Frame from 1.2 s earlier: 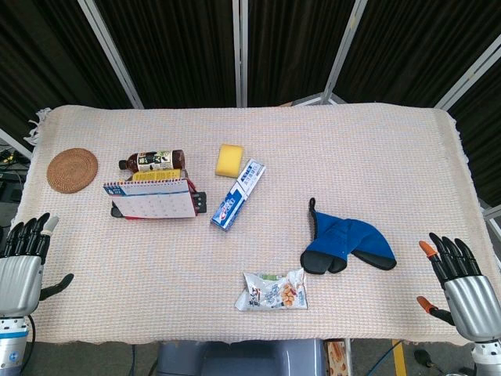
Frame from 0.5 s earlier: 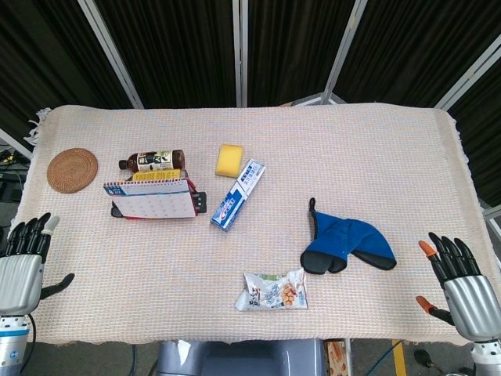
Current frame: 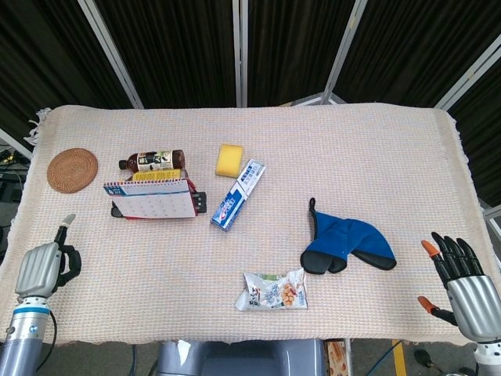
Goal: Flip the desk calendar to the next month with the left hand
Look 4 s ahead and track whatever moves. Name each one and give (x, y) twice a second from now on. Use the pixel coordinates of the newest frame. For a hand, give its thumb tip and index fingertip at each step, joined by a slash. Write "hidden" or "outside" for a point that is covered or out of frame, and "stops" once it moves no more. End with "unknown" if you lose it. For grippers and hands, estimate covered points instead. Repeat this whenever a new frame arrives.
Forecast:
white spiral desk calendar: (153, 198) (153, 198) (153, 198) (154, 197) (156, 197) (153, 190) (154, 183) (157, 189) (156, 191)
left robot hand: (70, 248)/(74, 215) (101, 246)/(105, 218) (114, 242)/(118, 216) (129, 235)/(132, 209) (145, 226)/(148, 201) (135, 204)/(138, 165) (127, 219)/(122, 164) (125, 224)/(121, 170) (121, 216)/(110, 160)

